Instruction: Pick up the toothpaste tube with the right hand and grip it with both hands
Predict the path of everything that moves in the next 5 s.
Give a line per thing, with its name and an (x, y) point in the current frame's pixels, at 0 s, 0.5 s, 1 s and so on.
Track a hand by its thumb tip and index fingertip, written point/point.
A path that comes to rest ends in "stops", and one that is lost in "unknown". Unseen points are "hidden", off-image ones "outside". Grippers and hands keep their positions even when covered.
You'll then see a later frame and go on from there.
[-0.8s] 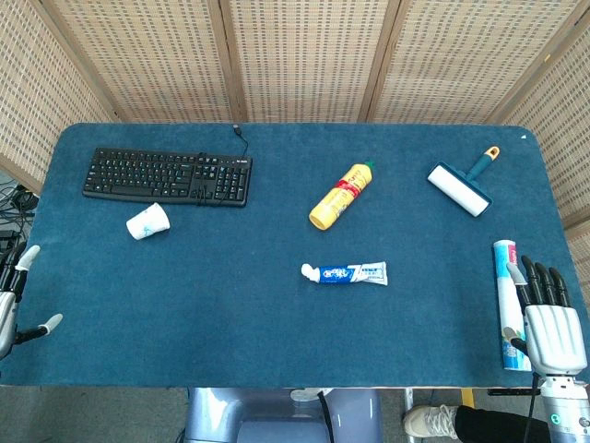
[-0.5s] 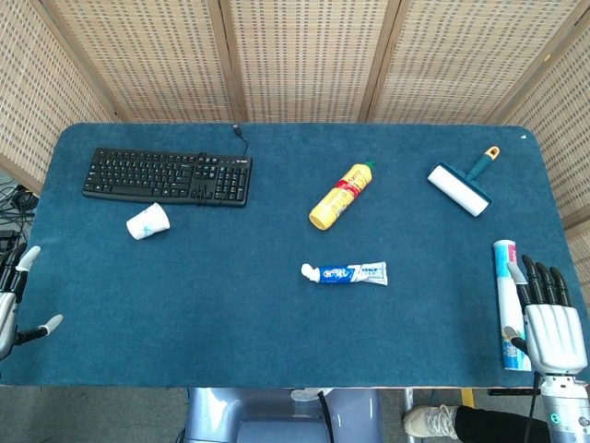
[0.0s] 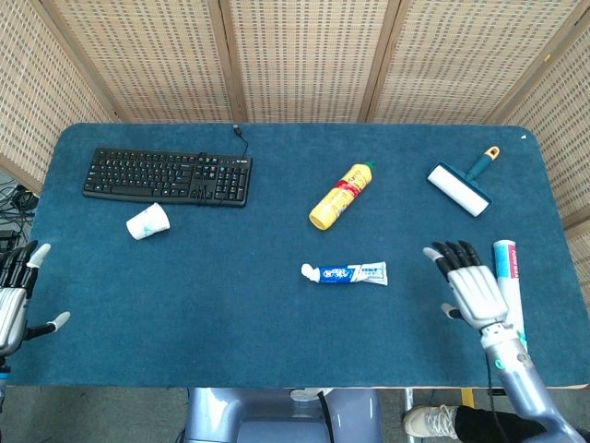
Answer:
blue and white toothpaste tube: (346, 273) (346, 273) (346, 273) (345, 277) (342, 274) (329, 269) (305, 255) (276, 252) (265, 250) (262, 251) (259, 249)
left robot hand: (68, 314)/(49, 245) (66, 309)/(46, 242) (65, 308)/(42, 240) (65, 307)/(43, 239) (66, 308)/(46, 240) (74, 306)/(53, 238) (120, 280)/(109, 209) (194, 237)/(199, 175) (229, 222)/(242, 175) (248, 225)/(260, 181) (251, 226)/(260, 183)
right robot hand: (443, 305)/(425, 249) (388, 280)/(372, 246) (367, 286)/(351, 257) (365, 286)/(353, 263) (363, 284)/(351, 264) (353, 280)/(342, 261) (331, 265)/(320, 246) (302, 262)/(291, 244) (293, 260)/(282, 242) (289, 261)/(278, 242) (288, 259)/(278, 241)

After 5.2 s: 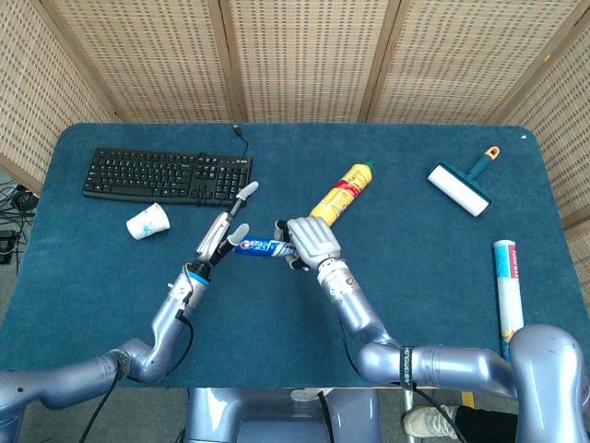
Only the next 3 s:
blue and white toothpaste tube: (259, 247) (261, 244) (265, 244) (273, 246) (275, 246) (293, 242) (316, 256)
left robot hand: (247, 225)/(256, 183) (230, 221)/(244, 184) (231, 219)/(251, 184) (240, 220)/(257, 185) (244, 220)/(260, 185) (196, 213)/(215, 171) (158, 234)/(146, 172)
right robot hand: (289, 258)/(278, 239) (290, 255)/(279, 235) (294, 254)/(281, 235) (298, 254)/(284, 235) (299, 255)/(285, 236) (316, 252)/(304, 233) (339, 265)/(327, 247)

